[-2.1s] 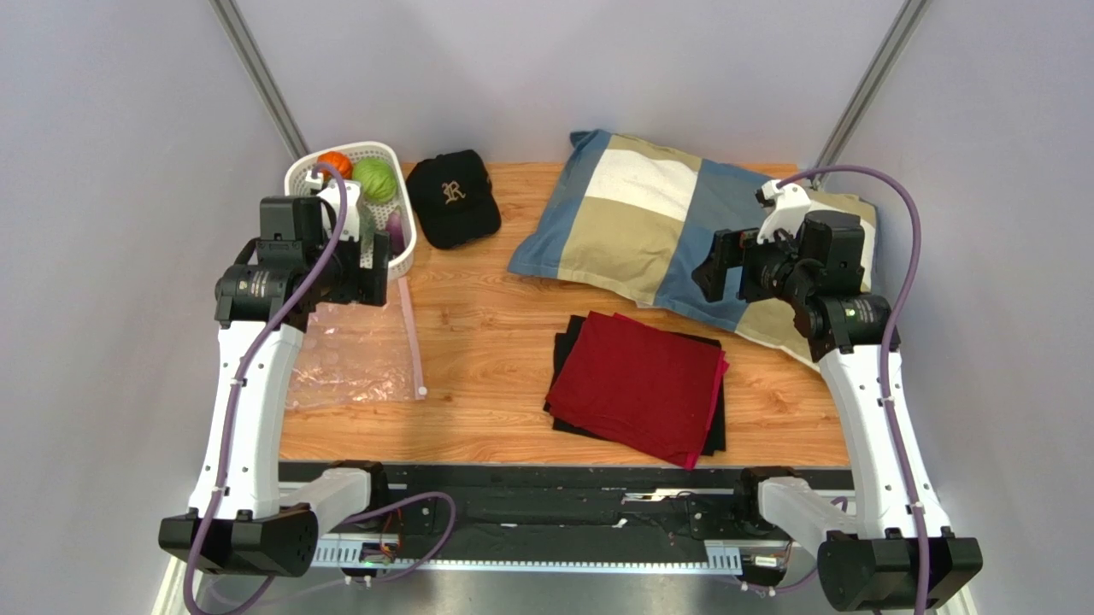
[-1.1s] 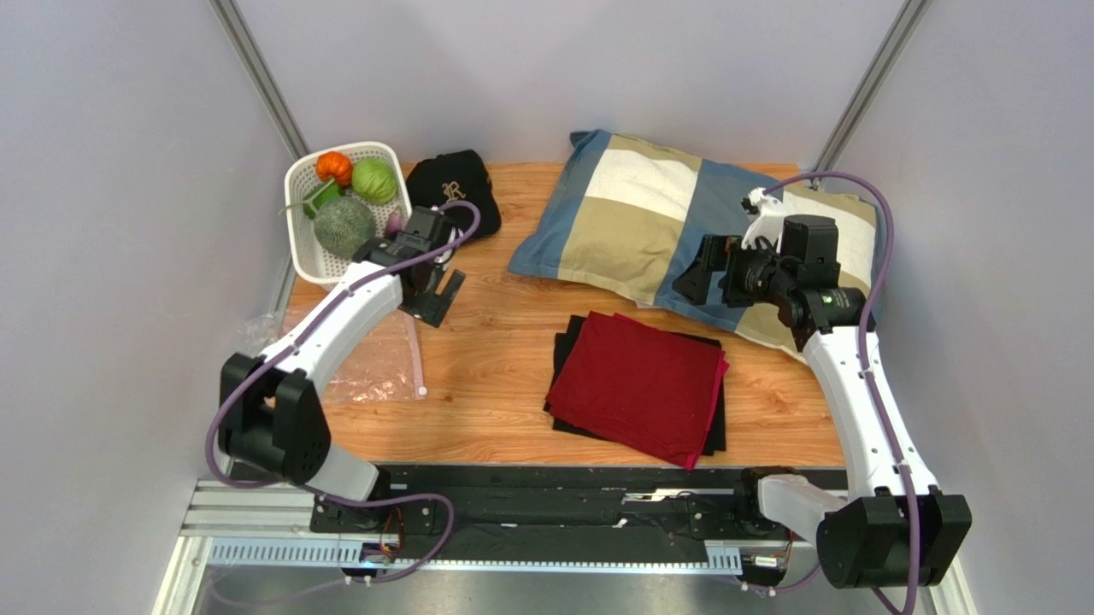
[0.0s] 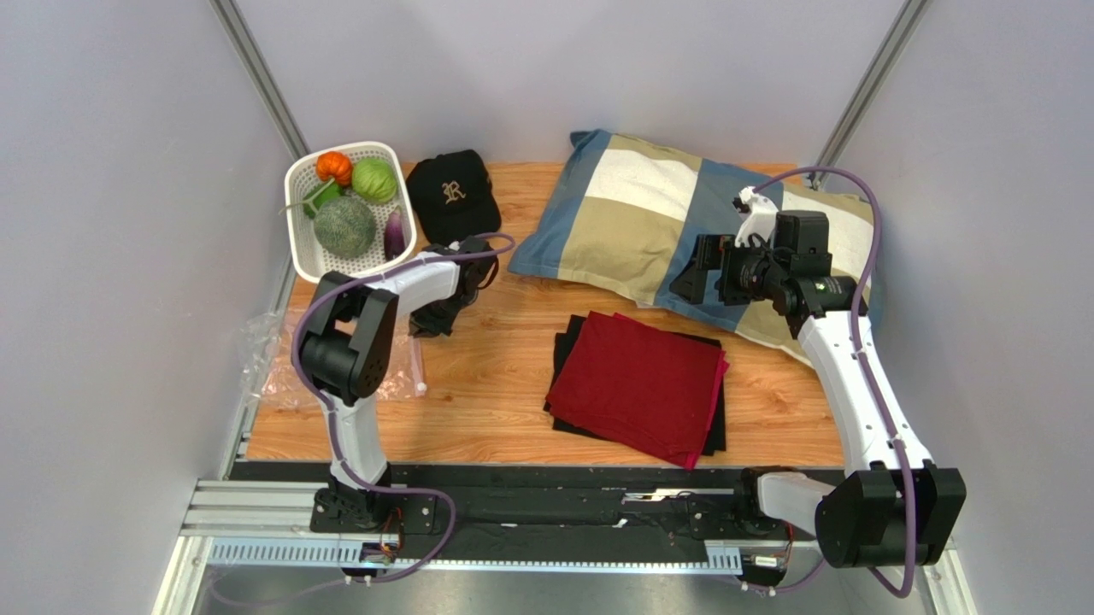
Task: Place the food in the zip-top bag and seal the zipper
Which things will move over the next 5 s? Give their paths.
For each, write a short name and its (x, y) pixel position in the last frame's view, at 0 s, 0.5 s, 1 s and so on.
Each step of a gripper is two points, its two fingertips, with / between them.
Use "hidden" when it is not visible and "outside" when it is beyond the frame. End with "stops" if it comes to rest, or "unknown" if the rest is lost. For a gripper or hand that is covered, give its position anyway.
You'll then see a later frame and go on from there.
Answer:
clear zip-top bag: (338, 349) (371, 335) (455, 273) (488, 273) (496, 276) (509, 307) (509, 335) (508, 325) (507, 314) stops
left gripper: (427, 337)/(415, 331) (438, 308)/(427, 304) (466, 274)/(457, 274) (486, 268)/(479, 270) (491, 261)/(486, 265) (462, 259)/(457, 262) (466, 289)/(461, 292) (448, 308)/(443, 310) (458, 292)/(453, 297) stops
right gripper: (668, 285)/(694, 304) (658, 277)/(687, 296) (559, 252)/(595, 269) (506, 260)/(543, 274) (514, 272)/(531, 282) (538, 332)/(552, 344) (535, 356)/(549, 363) (528, 323)/(540, 329) (513, 312)/(525, 315) (507, 304)/(519, 307) (513, 294)/(524, 298)

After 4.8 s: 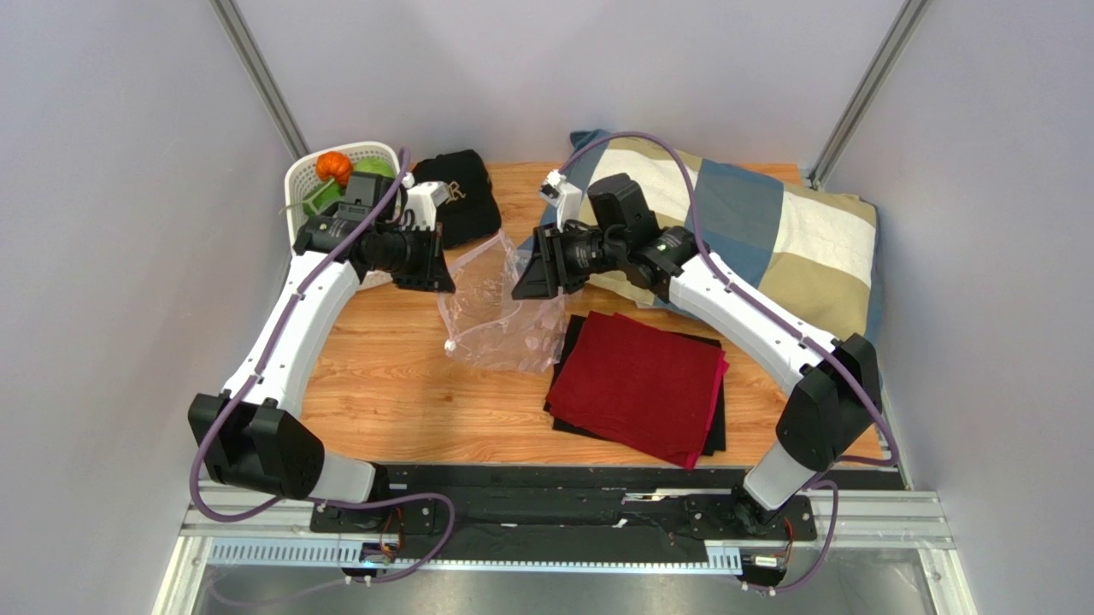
green netted melon with stem: hidden hidden hidden hidden (345, 226) (345, 227) (350, 235) (352, 225) (349, 202) (391, 193) (459, 239)
left gripper: (455, 289)/(450, 292) (456, 289)/(451, 292) (431, 253)/(413, 263) (368, 189)/(360, 216) (291, 129)/(315, 175) (308, 162)/(326, 199) (326, 183)/(335, 205) (323, 176)/(327, 188) (323, 149)/(323, 156) (375, 125)/(372, 135) (457, 168)/(454, 178)

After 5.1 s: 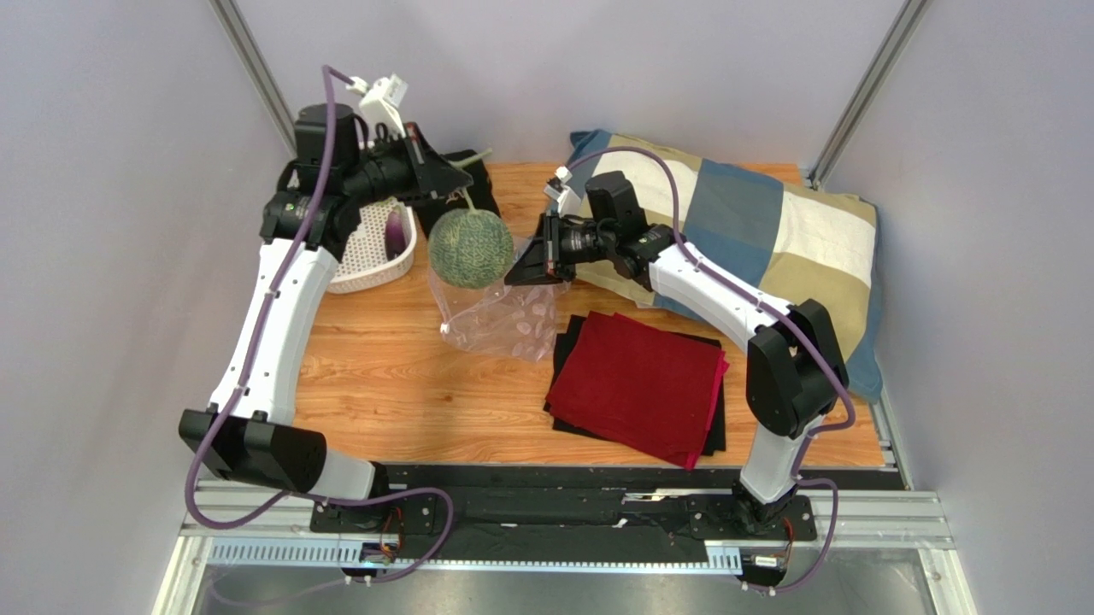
clear zip-top bag: (497, 296) (509, 302) (524, 312) (547, 319) (558, 327) (563, 338) stops
green netted melon with stem: (470, 248) (472, 280) (495, 288) (531, 285) (553, 314) (547, 329) (552, 339) (562, 331) stops
left gripper: (470, 176)/(467, 186) (480, 215)/(473, 224) (515, 234)/(508, 244) (545, 220)/(540, 230) (568, 248)/(564, 257) (560, 276)/(553, 284) (567, 285)/(563, 304) (538, 236)/(549, 289) (523, 331)/(518, 342) (532, 326)/(526, 337) (533, 323)/(527, 333)
right gripper: (504, 280)/(511, 285) (516, 285)/(523, 289) (537, 287)/(544, 292) (568, 301)/(575, 306) (590, 317)/(595, 322) (589, 335)/(596, 340) (595, 340)/(602, 344) (605, 343)/(612, 347) stops

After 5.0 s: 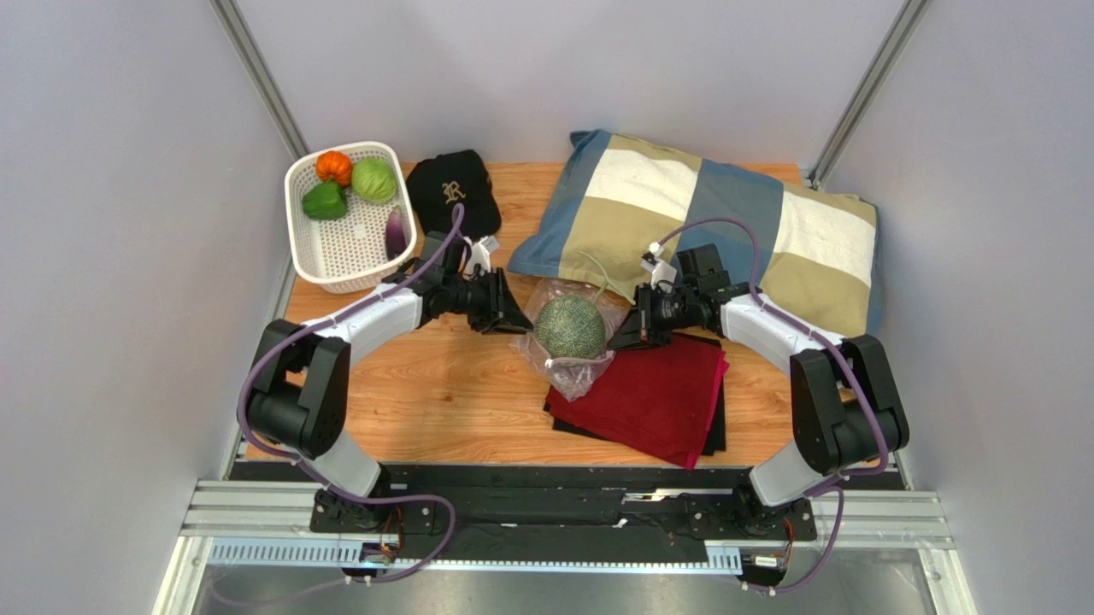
clear zip-top bag: (568, 338) (569, 337) (557, 325) (545, 311) (551, 307) (531, 285) (518, 291) (520, 306) (511, 310) (524, 329) (542, 327)
green netted melon with stem: (569, 328) (572, 327) (565, 312) (557, 302) (561, 305) (535, 282) (518, 293) (525, 316) (511, 317) (526, 339) (550, 342)
left gripper: (533, 323)/(527, 333) (536, 326)/(532, 333) (525, 308)/(521, 313) (521, 290)/(517, 296) (507, 297)/(503, 303) (491, 272)/(486, 278) (479, 261)/(475, 268) (477, 268)/(472, 273) (469, 270)/(465, 277) (461, 290)/(456, 299) (471, 289)/(468, 301)
right gripper: (607, 343)/(612, 347) (608, 345)/(613, 348) (609, 324)/(614, 327) (597, 302)/(602, 307) (592, 287)/(597, 292) (577, 263)/(582, 268) (561, 265)/(566, 270) (549, 280)/(554, 285) (551, 285)/(556, 290) (554, 310)/(559, 313) (554, 313)/(560, 317)

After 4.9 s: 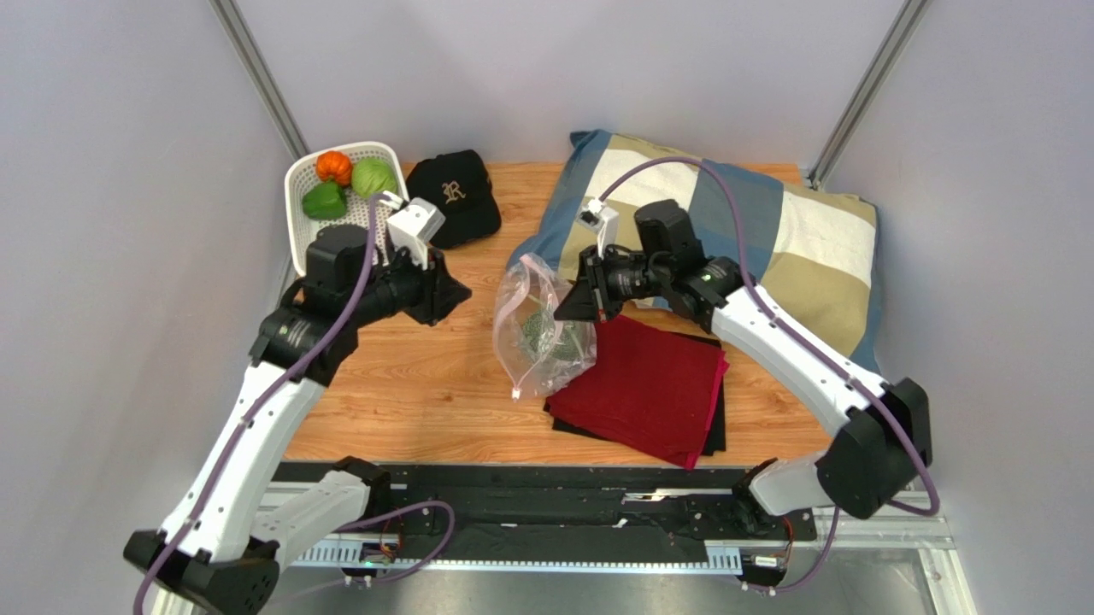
clear zip-top bag: (542, 328) (542, 323) (530, 313) (507, 295) (508, 290) (504, 282) (501, 275) (504, 275) (507, 275) (525, 276) (536, 287)
green netted melon with stem: (550, 342) (549, 340) (539, 335) (510, 322) (511, 321) (510, 315) (511, 308) (513, 307) (514, 308) (524, 312) (529, 314)
purple eggplant: hidden (395, 231) hidden hidden hidden (395, 231) (392, 233) (385, 216) (405, 176) hidden (515, 260)
left gripper: (470, 290)/(465, 299) (480, 281)/(493, 318) (478, 273)/(483, 297) (455, 255)/(446, 261) (421, 224)/(399, 230) (398, 207)/(370, 212) (396, 223)/(373, 226) (388, 209)/(371, 214) (387, 163)/(370, 175) (414, 129)/(431, 172) (491, 165)/(496, 212)
right gripper: (554, 314)/(561, 318) (553, 305)/(558, 309) (547, 291)/(552, 296) (540, 273)/(545, 279) (525, 256)/(531, 261) (510, 237)/(516, 242) (502, 232)/(508, 236) (501, 234)/(508, 239) (505, 234)/(512, 239) (539, 235)/(545, 239) (567, 250)/(572, 254)

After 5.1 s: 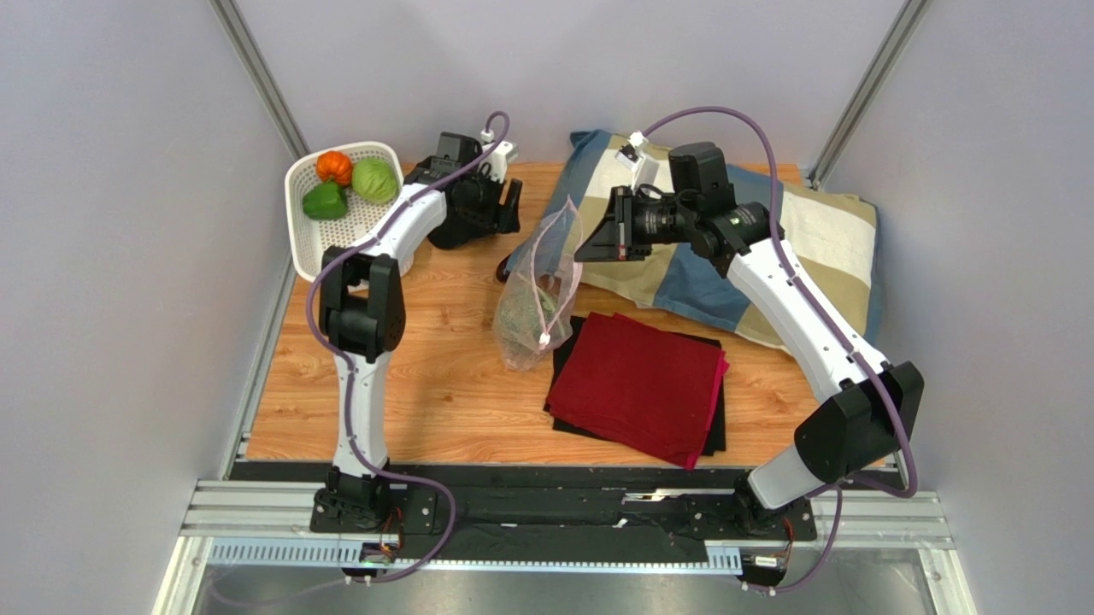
clear zip-top bag: (538, 290) (540, 290) (541, 288) (537, 285) (519, 280) (497, 272) (505, 275) (508, 273) (513, 272) (527, 266) (534, 266)
purple eggplant: (515, 260) (518, 265) (511, 260) (493, 241) (459, 164) (472, 153) (475, 198) (477, 228) (499, 292) (510, 294) (515, 297)
left gripper: (518, 183)/(515, 229) (533, 206)/(520, 251) (523, 250)/(504, 265) (500, 251)/(477, 262) (468, 193)/(445, 196) (484, 198)/(452, 189) (483, 244)/(458, 231) (476, 252)/(458, 246) (456, 202)/(482, 249) (385, 107)/(406, 161) (362, 120)/(388, 165)
right gripper: (574, 256)/(579, 260) (576, 260)/(581, 263) (577, 257)/(582, 261) (569, 250)/(574, 255) (527, 241)/(534, 246) (483, 226)/(490, 229) (495, 228)/(501, 232) (499, 225)/(506, 229) (509, 222)/(516, 227) (527, 219)/(534, 224) (535, 217)/(542, 222)

